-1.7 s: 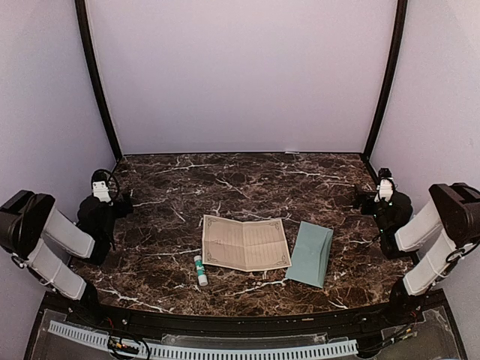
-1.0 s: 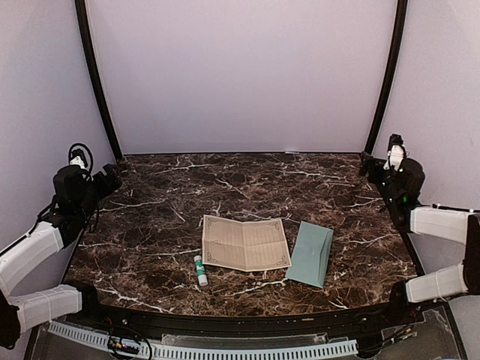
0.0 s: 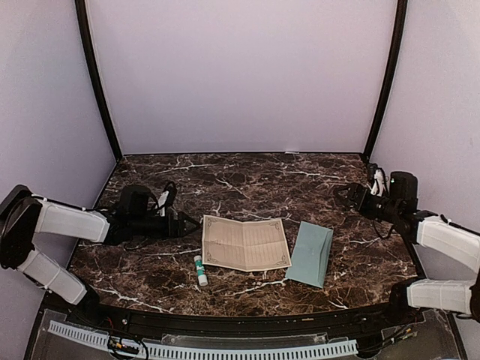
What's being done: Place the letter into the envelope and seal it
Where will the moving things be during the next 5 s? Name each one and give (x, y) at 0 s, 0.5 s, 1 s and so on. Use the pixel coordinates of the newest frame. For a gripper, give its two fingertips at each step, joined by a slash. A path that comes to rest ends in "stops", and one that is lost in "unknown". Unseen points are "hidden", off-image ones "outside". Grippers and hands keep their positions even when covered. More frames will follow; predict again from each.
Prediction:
beige letter: (245, 244) (245, 244) (245, 242) (243, 231) (242, 234) (241, 240) (243, 235) (254, 220) (259, 218) (264, 217) (263, 229)
robot's left gripper: (186, 229)/(200, 226) (206, 227)/(218, 225) (225, 226)/(227, 226) (228, 211)/(228, 211) (214, 219)/(214, 219) (213, 221)/(213, 221) (213, 220)/(213, 220) (213, 218)/(214, 227) (232, 237)/(233, 248) (239, 233)/(246, 253) (232, 227)/(241, 237)
robot's right gripper: (335, 191)/(351, 201) (333, 199)/(346, 207) (332, 206)/(344, 213) (321, 211)/(330, 213) (309, 227)/(313, 216) (275, 246)/(279, 234) (275, 234)/(275, 234) (285, 216)/(285, 216) (282, 208)/(282, 208) (274, 212)/(274, 212) (265, 226)/(265, 226)

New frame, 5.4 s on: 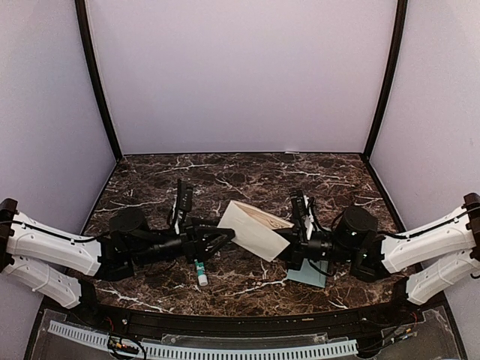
beige letter: (255, 229) (250, 228) (246, 229) (243, 229) (239, 227) (246, 248) (248, 258) (246, 256) (242, 244) (236, 235) (231, 235)
robot's left gripper: (228, 226)/(234, 233) (221, 225)/(223, 230) (217, 226)/(216, 229) (213, 228)/(213, 229) (209, 223)/(209, 223) (222, 243)/(222, 243) (225, 252)/(225, 253) (225, 254)/(225, 255) (220, 238)/(216, 259) (219, 245)/(216, 257) (223, 244)/(223, 244)
robot's right gripper: (252, 237)/(252, 237) (246, 238)/(246, 238) (241, 241)/(241, 241) (240, 244)/(240, 239) (277, 227)/(287, 208) (260, 246)/(268, 215) (250, 267)/(249, 243) (248, 260)/(248, 260) (250, 245)/(250, 245) (242, 227)/(242, 227) (236, 237)/(236, 222)

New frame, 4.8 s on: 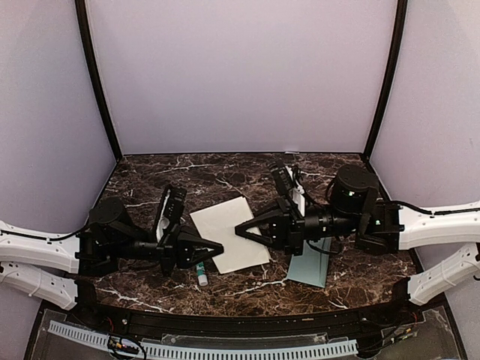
beige letter: (230, 235) (233, 234) (240, 235) (279, 217) (319, 198) (354, 182) (355, 182) (354, 184) (340, 193) (319, 210) (302, 228)
teal envelope: (310, 254) (310, 254) (310, 254) (310, 254) (310, 254) (310, 254) (311, 254) (309, 259) (271, 264) (253, 277) (247, 281)
robot's left gripper: (223, 247)/(222, 247) (225, 248)/(225, 248) (231, 247)/(231, 253) (261, 236)/(271, 250) (304, 233)/(322, 246) (316, 238)/(335, 250) (323, 244)/(330, 249) (323, 257)/(323, 257) (279, 273)/(279, 273) (250, 285)/(241, 302) (250, 257)/(260, 297)
robot's right gripper: (236, 231)/(236, 228) (233, 240)/(236, 225) (240, 236)/(240, 236) (314, 192)/(314, 192) (347, 179)/(347, 179) (354, 178)/(354, 178) (356, 178)/(356, 178) (354, 181)/(354, 181) (339, 191)/(339, 191) (320, 207)/(320, 207) (301, 227)/(301, 227)

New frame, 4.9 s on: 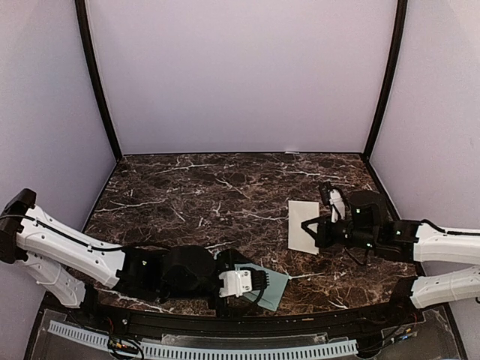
beige letter: (303, 227) (291, 242) (288, 255) (292, 265) (296, 273) (306, 262) (307, 260) (306, 249) (305, 237) (294, 224) (275, 222)
teal envelope: (247, 281) (247, 281) (249, 280) (252, 279) (254, 277) (251, 277) (251, 277) (252, 260) (252, 241) (250, 227) (247, 224)
robot's left gripper: (252, 261)/(256, 302) (215, 277)/(239, 293) (206, 292)/(225, 301) (212, 285)/(228, 291) (220, 263)/(241, 271) (214, 266)/(239, 276) (226, 260)/(237, 265) (234, 267)/(237, 268) (238, 253)/(239, 253) (232, 223)/(232, 223) (228, 219)/(228, 219)
robot's right gripper: (303, 225)/(303, 225) (288, 243)/(288, 243) (290, 250)/(290, 250) (296, 260)/(296, 260) (297, 271)/(297, 271) (306, 258)/(306, 258) (307, 257)/(307, 257) (307, 257)/(307, 257) (310, 245)/(310, 245) (283, 212)/(283, 212) (255, 209)/(255, 209)

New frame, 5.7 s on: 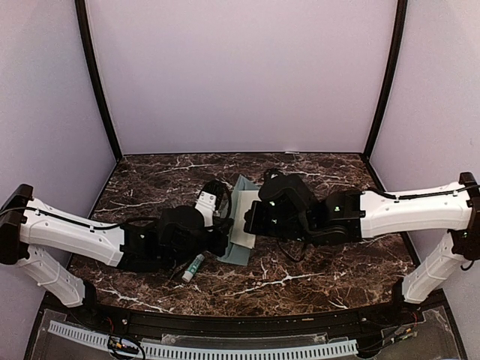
beige letter: (245, 219) (246, 221) (248, 222) (250, 223) (252, 221) (253, 222) (254, 225) (255, 228) stops
teal envelope: (241, 221) (240, 219) (242, 219) (246, 220) (250, 222) (250, 223) (253, 226) (256, 229) (255, 229) (253, 229) (251, 229)
robot's left gripper: (232, 221)/(232, 221) (237, 224)/(237, 224) (242, 228)/(242, 228) (244, 227)/(245, 227) (243, 224)/(243, 224) (245, 226)/(246, 226) (246, 227)/(246, 227) (244, 228)/(244, 229) stops
robot's right gripper: (247, 216)/(247, 216) (247, 217)/(247, 217) (249, 218)/(249, 218) (246, 221)/(256, 222) (246, 214)/(251, 215) (252, 218)/(252, 218) (248, 218)/(257, 220) (253, 212)/(261, 215) (251, 219)/(254, 219) (251, 222)/(251, 222) (252, 228)/(252, 228)

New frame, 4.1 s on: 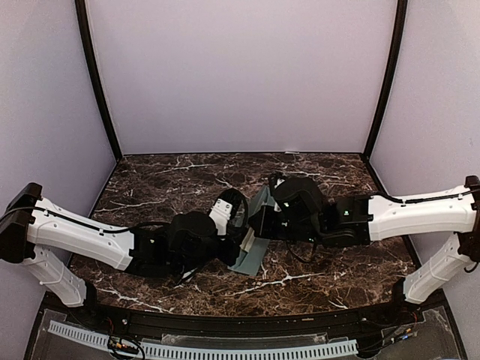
beige letter: (254, 229) (253, 229) (252, 229) (254, 230) (255, 229) (254, 230) (253, 232) (253, 234) (256, 235) (258, 243) (256, 253)
teal envelope: (255, 229) (252, 229) (250, 229) (254, 230) (256, 230) (255, 231) (253, 232) (253, 233) (256, 234) (259, 243) (259, 257)
robot's left gripper: (246, 230)/(246, 230) (246, 230)/(246, 230) (247, 231)/(247, 231) (246, 230)/(246, 230) (246, 230)/(246, 230) (246, 230)/(247, 230) (248, 231)/(248, 231) (247, 231)/(247, 232) (246, 231)/(246, 231) (254, 240)/(254, 240) (247, 251)/(248, 251)
robot's right gripper: (250, 220)/(252, 221) (251, 224)/(251, 224) (252, 228)/(252, 228) (250, 220)/(258, 221) (256, 220)/(264, 221) (256, 231)/(260, 232) (255, 234)/(255, 234) (254, 238)/(254, 238) (257, 219)/(266, 221) (286, 229)/(300, 228) (282, 243)/(288, 241)

